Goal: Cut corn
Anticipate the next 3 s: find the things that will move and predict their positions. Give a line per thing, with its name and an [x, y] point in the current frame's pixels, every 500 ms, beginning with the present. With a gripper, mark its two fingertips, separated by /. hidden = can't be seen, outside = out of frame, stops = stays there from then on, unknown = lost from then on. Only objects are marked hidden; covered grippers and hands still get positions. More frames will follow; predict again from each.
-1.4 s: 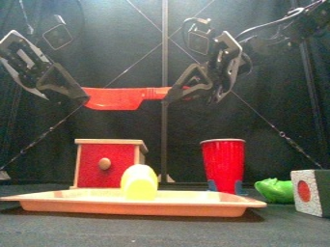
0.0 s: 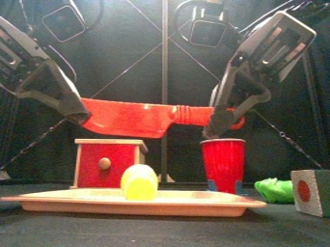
red plastic knife: [154, 118] [158, 140] [159, 142] [158, 151] [158, 160] [157, 171] [157, 177]
yellow toy corn: [139, 183] [139, 183] [139, 183] [139, 183] [139, 184] [145, 184] [148, 184]
left gripper: [89, 119]/[87, 114] [93, 144]/[91, 139] [94, 144]/[92, 140] [94, 154]/[92, 150] [93, 165]/[91, 160] [90, 177]/[88, 173] [89, 185]/[87, 180]
right gripper: [208, 137]/[207, 131] [214, 156]/[212, 151] [214, 157]/[212, 152] [215, 166]/[212, 161] [215, 175]/[212, 170] [214, 187]/[212, 182] [214, 195]/[211, 189]

